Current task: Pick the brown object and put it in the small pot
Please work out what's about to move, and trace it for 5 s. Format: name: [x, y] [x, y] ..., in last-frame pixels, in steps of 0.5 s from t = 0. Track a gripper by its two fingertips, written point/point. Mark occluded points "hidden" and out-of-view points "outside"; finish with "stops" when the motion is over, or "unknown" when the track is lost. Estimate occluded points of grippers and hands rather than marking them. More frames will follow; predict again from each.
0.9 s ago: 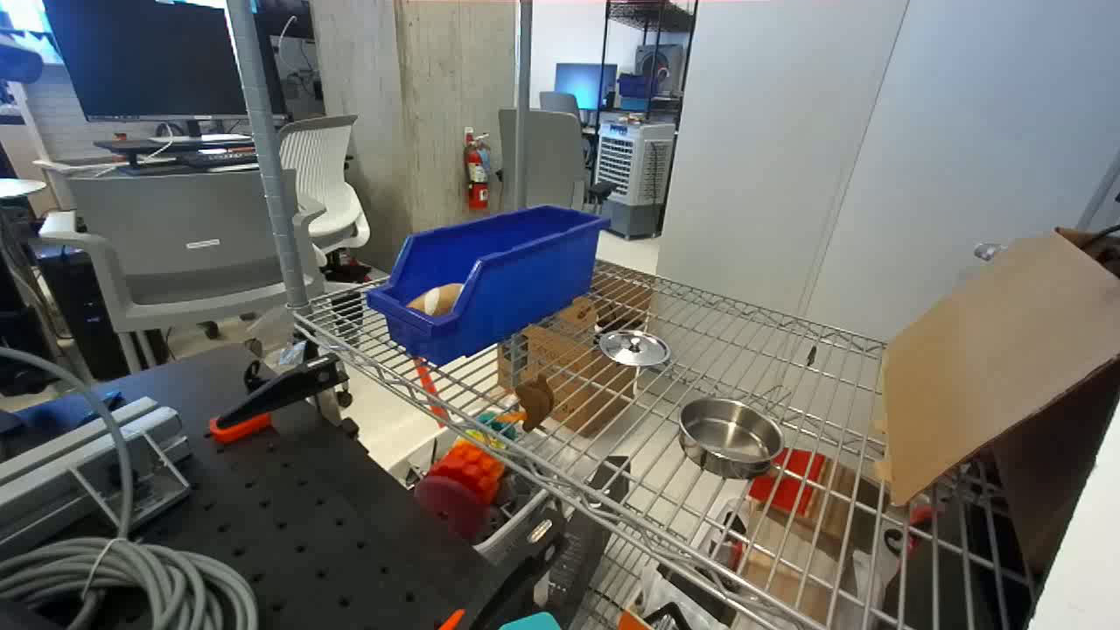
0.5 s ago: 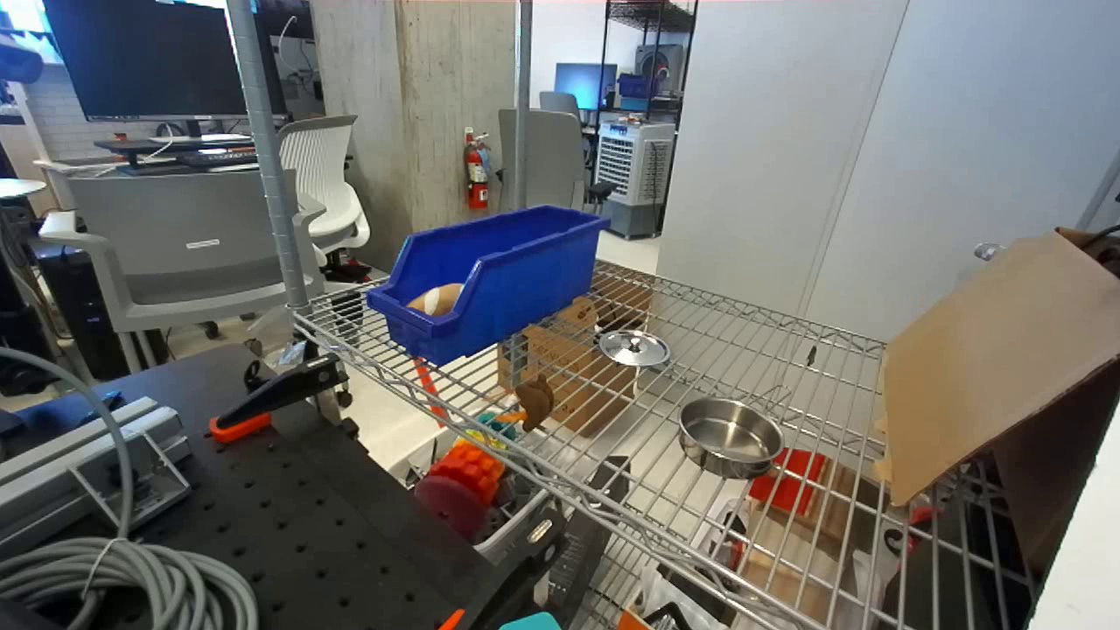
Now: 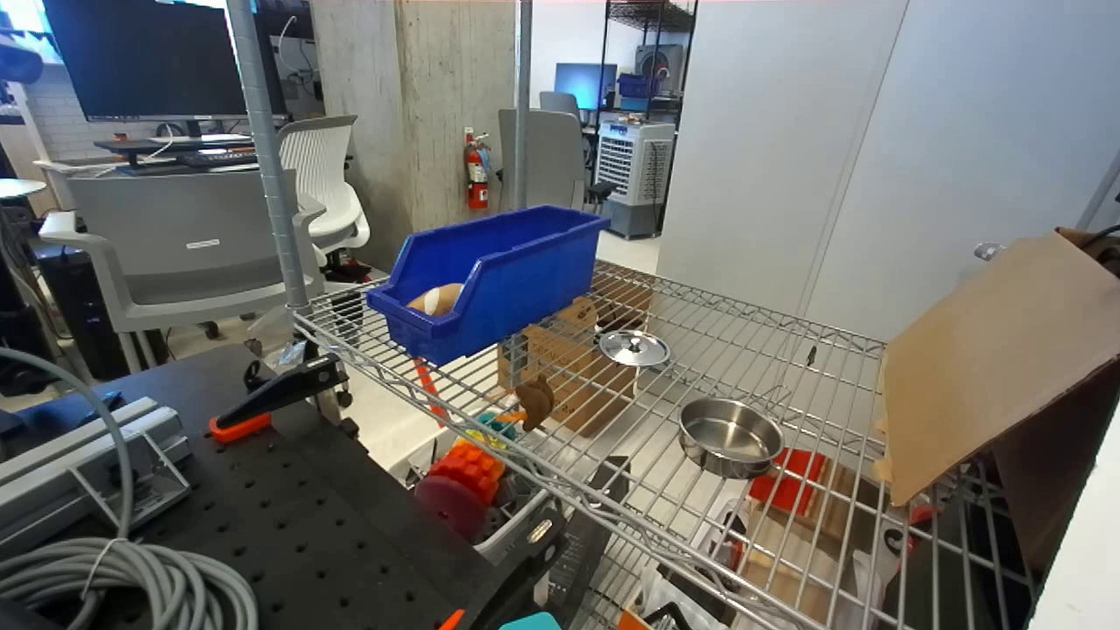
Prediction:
brown plush toy: [534, 401] [534, 401] [534, 401] [534, 401] [534, 401] [531, 400] [562, 367] [653, 316] [738, 324] [724, 399] [710, 420]
gripper: outside outside [537, 241]/[451, 202] [563, 360]/[492, 320] [569, 415]/[503, 379] [548, 415]/[508, 395] [548, 387]/[537, 382] [657, 308]/[648, 303] [749, 324]/[740, 318] [736, 408]/[727, 401] [726, 422]/[705, 405]

